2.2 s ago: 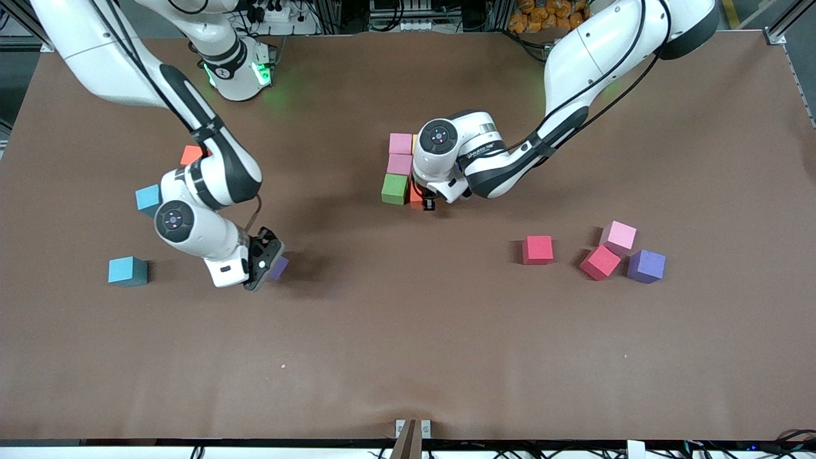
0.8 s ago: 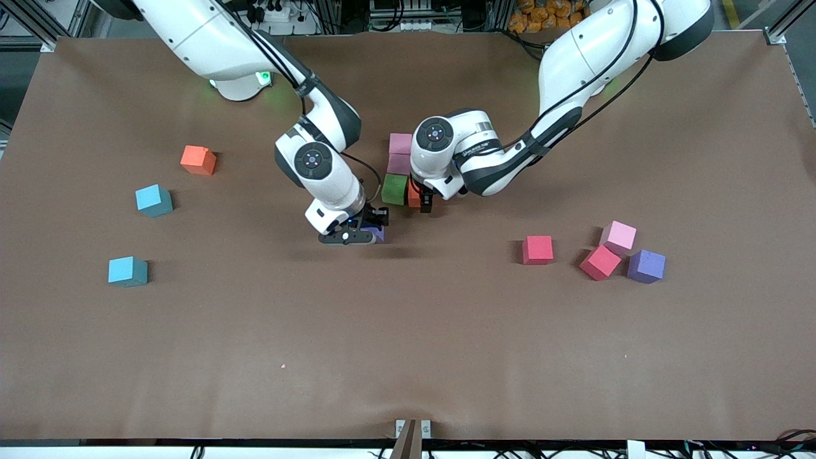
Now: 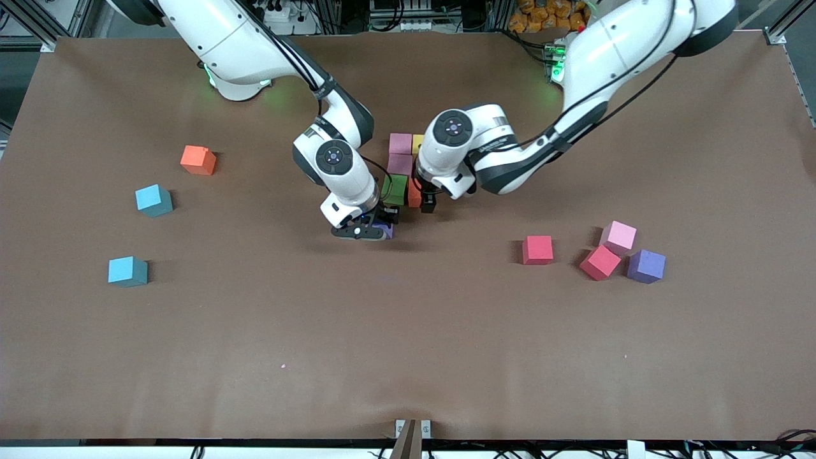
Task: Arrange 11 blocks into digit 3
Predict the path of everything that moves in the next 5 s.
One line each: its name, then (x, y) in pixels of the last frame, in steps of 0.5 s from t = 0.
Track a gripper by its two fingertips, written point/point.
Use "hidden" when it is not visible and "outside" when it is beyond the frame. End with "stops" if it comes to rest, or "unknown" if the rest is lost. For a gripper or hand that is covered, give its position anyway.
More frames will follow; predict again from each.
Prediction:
red cube: (537, 250) (537, 250) (537, 250) (537, 250) (537, 250) (537, 250) (537, 250) (537, 250) (536, 248) (534, 246) (517, 236)
robot's left gripper: (423, 206)/(422, 175) (441, 210)/(439, 178) (481, 229)/(477, 196) (519, 250)/(521, 216) (538, 259)/(541, 225) (552, 266)/(552, 231) (545, 264)/(545, 230) (543, 264)/(543, 231) (540, 263)/(541, 230) (540, 259)/(540, 236) (518, 247)/(518, 228)
robot's right gripper: (371, 225)/(389, 226) (373, 224)/(390, 226) (378, 219)/(395, 221) (378, 219)/(396, 220) (379, 217)/(396, 219) (379, 216)/(397, 218) (368, 216)/(400, 220) (330, 224)/(367, 222) (248, 250)/(284, 237) (156, 261)/(192, 243) (115, 280)/(153, 265)

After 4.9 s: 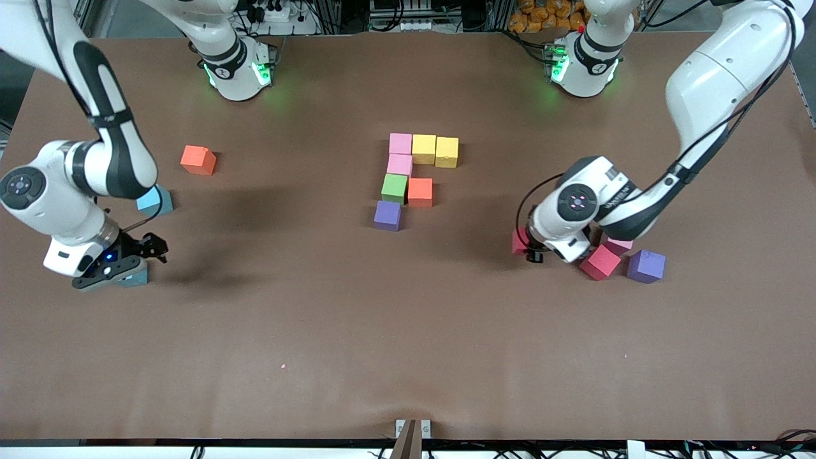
red cube: (527, 241) (485, 220) (463, 207) (450, 199) (447, 196) stops
light blue cube: (127, 272) (127, 272) (127, 272) (128, 272) (133, 276) (182, 276) (262, 271) (336, 258) (369, 259) (377, 255) (381, 251)
robot's left gripper: (528, 252)/(528, 232) (486, 228)/(485, 210) (459, 212)/(459, 194) (452, 209)/(452, 191) (449, 206)/(449, 188) (446, 205)/(447, 187) (446, 205)/(446, 188) (444, 209)/(445, 179) (445, 209)/(445, 178) (477, 220)/(476, 187) (527, 244)/(530, 210)
robot's right gripper: (123, 276)/(161, 261) (95, 288)/(132, 273) (96, 276)/(131, 264) (104, 274)/(137, 263) (119, 276)/(139, 269) (154, 280)/(173, 274) (254, 268)/(275, 265) (327, 251)/(347, 252) (361, 254)/(380, 256) (369, 248)/(388, 251) (371, 244)/(390, 247)

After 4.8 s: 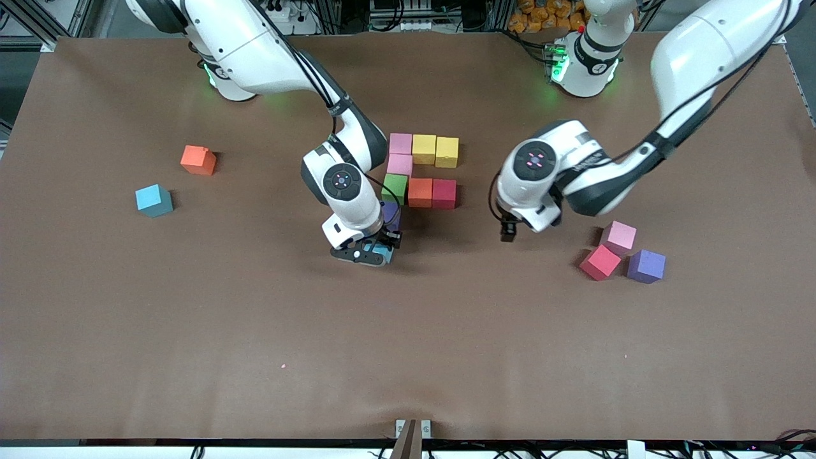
light blue cube: (380, 252) (381, 249) (383, 246) (386, 241) (388, 238) (388, 237) stops
red cube: (599, 263) (599, 263) (599, 263) (599, 263) (599, 263) (599, 263) (599, 263) (599, 263) (598, 262) (590, 260) (573, 260)
robot's left gripper: (506, 233)/(507, 199) (557, 259)/(558, 224) (594, 266)/(589, 232) (613, 270)/(604, 236) (617, 276)/(603, 243) (614, 279)/(597, 248) (615, 278)/(597, 248) (605, 277)/(588, 247) (602, 275)/(586, 247) (589, 271)/(582, 251) (571, 272)/(567, 251)
robot's right gripper: (371, 245)/(390, 248) (374, 241)/(392, 245) (375, 240)/(394, 243) (378, 237)/(397, 240) (381, 234)/(400, 237) stops

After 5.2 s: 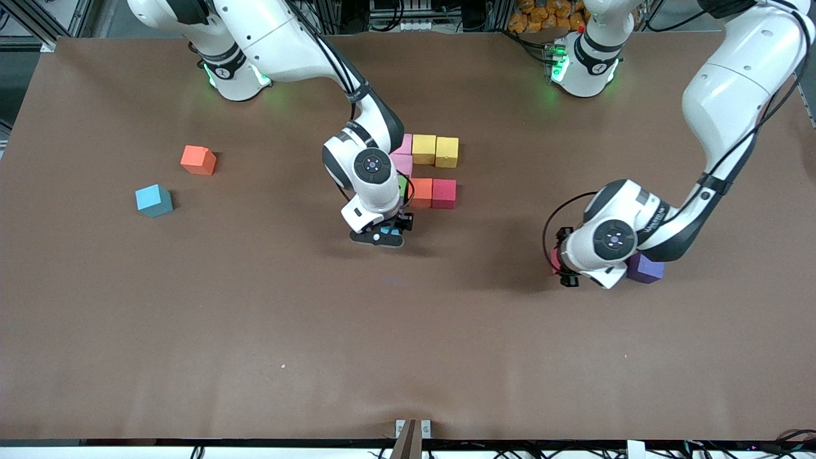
red cube: (566, 260) (532, 257) (506, 254) hidden hidden (433, 236) (430, 236) (425, 236) (421, 236) stops
robot's left gripper: (561, 272)/(558, 251) (524, 267)/(523, 246) (495, 266)/(496, 244) (467, 262)/(468, 241) (447, 254)/(448, 234) (429, 247)/(429, 227) (418, 243)/(418, 223) (415, 243)/(415, 223) (412, 246)/(412, 226) stops
robot's right gripper: (375, 228)/(400, 231) (367, 227)/(400, 231) (311, 236)/(349, 244) (185, 231)/(227, 239) (99, 214)/(147, 219) (49, 214)/(100, 218) (13, 211)/(65, 216) outside/(51, 211) (6, 203)/(59, 208) stops

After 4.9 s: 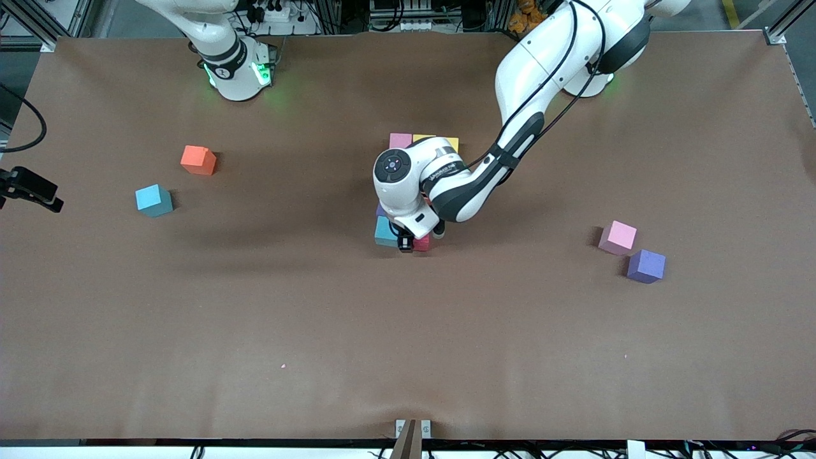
robot's left gripper: (409, 247)/(410, 228) (407, 253)/(408, 223) (411, 252)/(413, 221) (430, 256)/(435, 223) (487, 269)/(501, 233) (540, 269)/(573, 241) (596, 251)/(638, 241) (613, 231)/(653, 232) (604, 212)/(639, 214) (608, 218)/(645, 224) (607, 224)/(642, 232)

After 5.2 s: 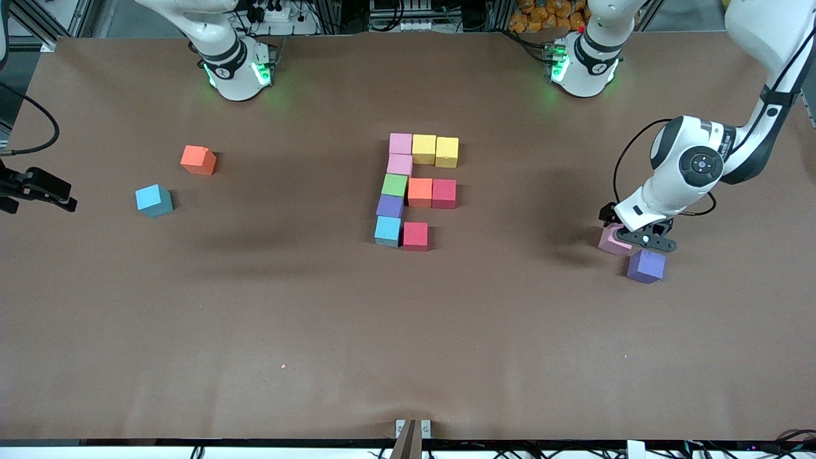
pink cube: (617, 238) (617, 238) (617, 238) (617, 238) (608, 245) (567, 246) (526, 249) (486, 251) (472, 247) (461, 242) (451, 238)
robot's left gripper: (608, 225)/(643, 234) (611, 229)/(646, 238) (604, 231)/(638, 240) (604, 234)/(633, 241) (600, 243)/(622, 244) (557, 247)/(575, 242) (510, 248)/(523, 235) (482, 260)/(487, 242) (462, 258)/(463, 238) (453, 252)/(452, 233) (447, 248)/(447, 229)
robot's right gripper: (18, 208)/(72, 207) (17, 209)/(71, 208) (12, 211)/(66, 210) outside/(55, 211) (3, 212)/(58, 212) (18, 217)/(72, 215) (12, 199)/(68, 196) (41, 191)/(94, 191) (25, 184)/(80, 179) (31, 174)/(86, 169) (31, 175)/(86, 170)

